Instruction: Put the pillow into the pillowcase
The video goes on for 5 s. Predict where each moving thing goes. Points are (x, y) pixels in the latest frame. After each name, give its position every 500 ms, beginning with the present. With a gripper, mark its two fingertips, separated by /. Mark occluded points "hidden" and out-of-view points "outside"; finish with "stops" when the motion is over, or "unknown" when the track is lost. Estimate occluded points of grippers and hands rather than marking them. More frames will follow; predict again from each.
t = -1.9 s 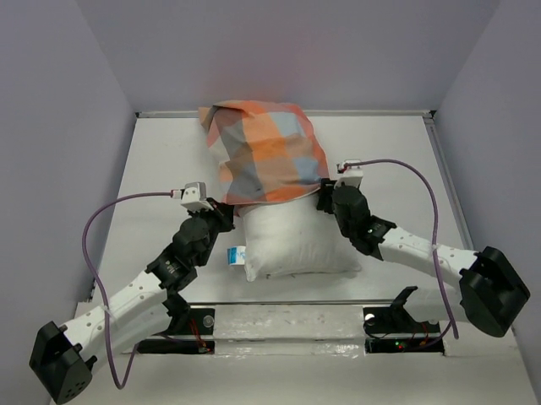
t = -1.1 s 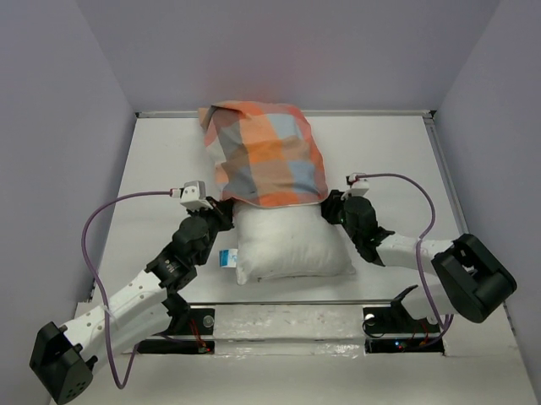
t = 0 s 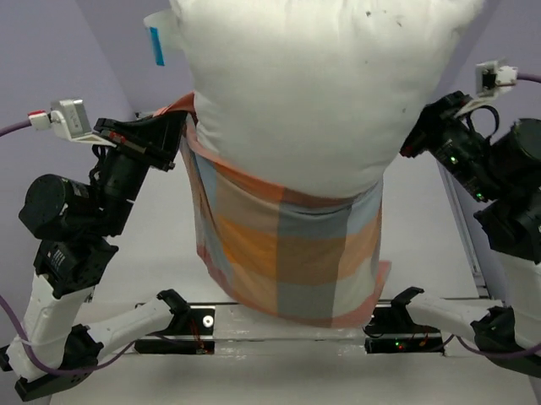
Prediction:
white pillow: (304, 127) (296, 131) (292, 120) (288, 141) (285, 163) (281, 179) (271, 192) (273, 209) stops
orange checkered pillowcase: (283, 232) (266, 194) (270, 143) (256, 155) (242, 167) (232, 174) stops
robot's left gripper: (187, 103)/(187, 103) (198, 93)/(198, 93) (170, 74)/(170, 74) (125, 67)/(125, 67) (229, 55)/(229, 55) (282, 97)/(311, 106) (138, 56)/(185, 52) (273, 185)/(291, 194) (266, 206)/(281, 214) (262, 203)/(282, 214) (262, 206)/(269, 209)
robot's right gripper: (381, 103)/(381, 103) (370, 105)/(370, 105) (373, 94)/(373, 94) (329, 157)/(329, 157) (257, 239)/(257, 239) (304, 241)/(308, 241) (338, 234)/(354, 229) (327, 230)/(348, 225) (331, 215)/(332, 215) (330, 190)/(330, 190) (328, 195)/(331, 195)

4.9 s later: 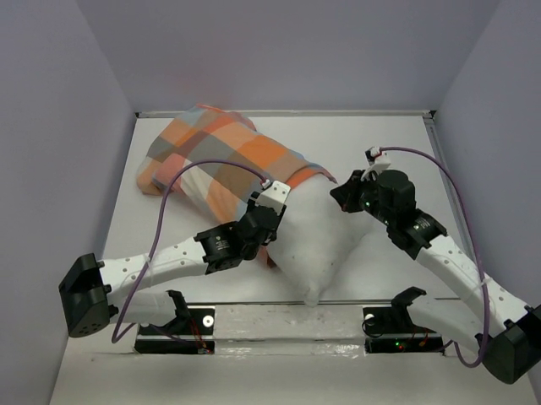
white pillow: (276, 209) (272, 205) (268, 201) (259, 198) (241, 214) (238, 219) (238, 219) (238, 219) (235, 203) (249, 174) (275, 169)
orange checkered pillowcase: (233, 173) (230, 178) (227, 184) (220, 190) (196, 220) (187, 234) (186, 236) (186, 236) (197, 200) (237, 156) (250, 147)
robot's left gripper: (262, 207)/(273, 212) (263, 202)/(263, 202) (286, 208)/(286, 208) (302, 220)/(302, 220) (315, 234)/(330, 246) (276, 164)/(302, 170) (258, 175)/(276, 182) (264, 168)/(264, 168) (311, 166)/(311, 166) (315, 175)/(327, 177) (265, 190)/(291, 195)
robot's right gripper: (330, 191)/(330, 191) (311, 215)/(326, 210) (291, 214)/(291, 214) (306, 177)/(306, 177) (288, 207)/(297, 206) (321, 191)/(337, 192) (317, 180)/(333, 181) (309, 192)/(310, 192) (287, 209)/(287, 209) (293, 206)/(293, 206) (333, 189)/(333, 189)

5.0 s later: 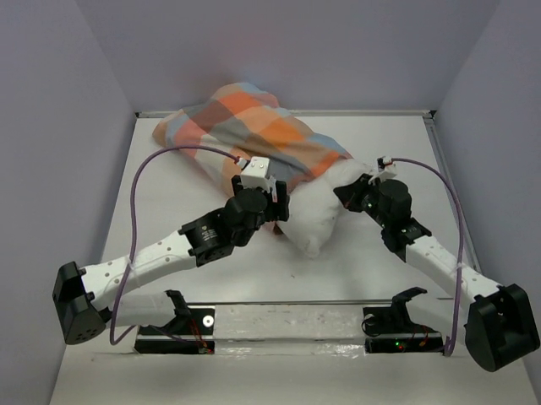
white pillow: (277, 169) (280, 169) (280, 169) (277, 167) (272, 159) (263, 162) (259, 170) (260, 170) (260, 170) (260, 170) (253, 166)
orange checkered pillowcase: (251, 147) (252, 146) (252, 144) (252, 143) (252, 142) (243, 150) (237, 161) stops
robot's left gripper: (261, 193)/(288, 197) (266, 203)/(285, 210) (279, 197)/(279, 197) (291, 201)/(291, 201) (307, 201)/(307, 201) (294, 219)/(294, 219) (284, 213)/(304, 220) (311, 164)/(332, 177) (320, 158)/(333, 171) (325, 153)/(325, 153) (354, 155)/(354, 155)
robot's right gripper: (334, 189)/(334, 189) (338, 190)/(340, 190) (313, 203)/(332, 197) (299, 216)/(299, 216) (303, 176)/(303, 176) (283, 186)/(283, 186) (321, 196)/(335, 197) (364, 192)/(364, 192) (353, 193)/(365, 200) (343, 192)/(355, 201) (315, 189)/(315, 189)

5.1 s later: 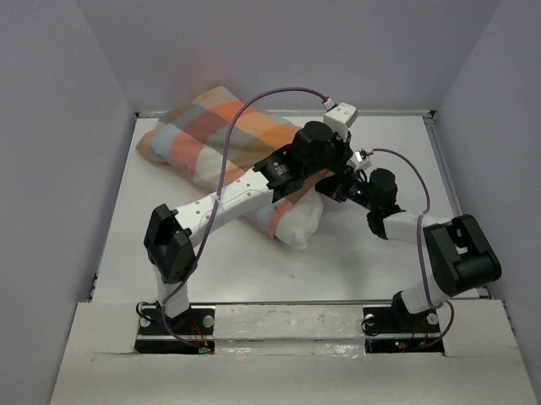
white pillow: (251, 165) (250, 153) (245, 154) (243, 154) (243, 154) (243, 154) (243, 152) (238, 147) (238, 147) (239, 148) (241, 151)
orange checkered pillowcase: (238, 158) (241, 143) (233, 143) (230, 143) (230, 143) (230, 143) (230, 142) (227, 140) (226, 137) (226, 139) (229, 143)
robot's left gripper: (354, 154)/(354, 154) (354, 169)/(354, 169) (324, 181)/(353, 191) (241, 244)/(261, 244) (242, 224)/(260, 223) (258, 215)/(261, 216) (265, 214)/(265, 214) (299, 227)/(299, 227) (256, 197)/(281, 200) (258, 189)/(272, 192) (267, 188)/(267, 188)
robot's right gripper: (311, 183)/(311, 183) (296, 172)/(296, 172) (310, 181)/(316, 185) (301, 205)/(310, 207) (285, 217)/(296, 218) (281, 215)/(291, 216) (286, 206)/(286, 206) (278, 196)/(278, 196) (287, 191)/(287, 191) (289, 194)/(289, 194) (291, 200)/(291, 200)

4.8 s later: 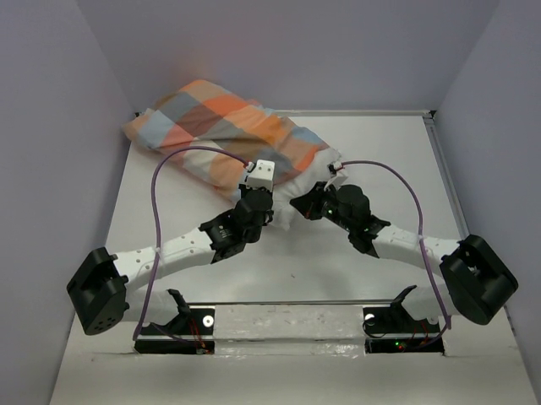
white pillow: (240, 150) (243, 152) (238, 162) (233, 172) (233, 178) (233, 178) (233, 178) (229, 177) (224, 176) (218, 175) (218, 175)
orange checkered pillowcase: (226, 139) (233, 148) (225, 159) (220, 170) (221, 175) (221, 175) (221, 175) (218, 174) (212, 173) (206, 172) (206, 172)
robot's left gripper: (261, 186)/(264, 187) (302, 207)/(302, 207) (310, 224)/(310, 224) (299, 215)/(323, 225) (319, 166)/(347, 177) (309, 156)/(324, 166) (320, 153)/(320, 153) (348, 153)/(348, 153) (363, 172)/(364, 172) (335, 128)/(366, 133) (190, 192)/(216, 179)
robot's right gripper: (291, 200)/(291, 200) (292, 190)/(292, 190) (282, 193)/(282, 193) (304, 200)/(312, 202) (348, 195)/(349, 196) (339, 189)/(343, 191) (319, 184)/(330, 190) (301, 182)/(301, 182) (296, 179)/(297, 179) (310, 191)/(319, 196) (287, 239)/(299, 237)

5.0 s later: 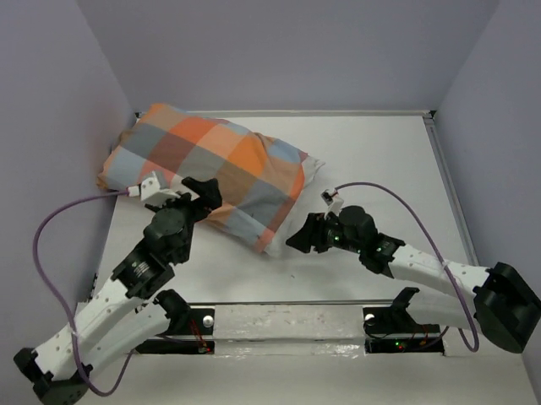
white pillow: (218, 175) (218, 175) (218, 174) (188, 213) (202, 218) (226, 205) (228, 202) (227, 199) (220, 191) (232, 175) (257, 165)
orange checkered pillowcase: (206, 172) (206, 172) (206, 172) (171, 204) (183, 211) (205, 199) (206, 196) (206, 194) (208, 188) (228, 173) (254, 161)
robot's left gripper: (190, 192)/(215, 179) (164, 203)/(182, 183) (174, 179)/(174, 179) (145, 163)/(145, 163) (229, 117)/(254, 112) (277, 135)/(308, 143) (289, 191)/(311, 207) (291, 182)/(294, 184) (308, 171)/(308, 171) (352, 149)/(352, 149) (354, 156)/(385, 163)
robot's right gripper: (287, 239)/(298, 237) (268, 258)/(280, 254) (269, 245)/(269, 245) (253, 279)/(253, 279) (299, 201)/(299, 201) (322, 171)/(334, 177) (333, 208)/(340, 210) (313, 222)/(325, 224) (295, 214)/(295, 214) (272, 214)/(272, 214) (287, 207)/(287, 207)

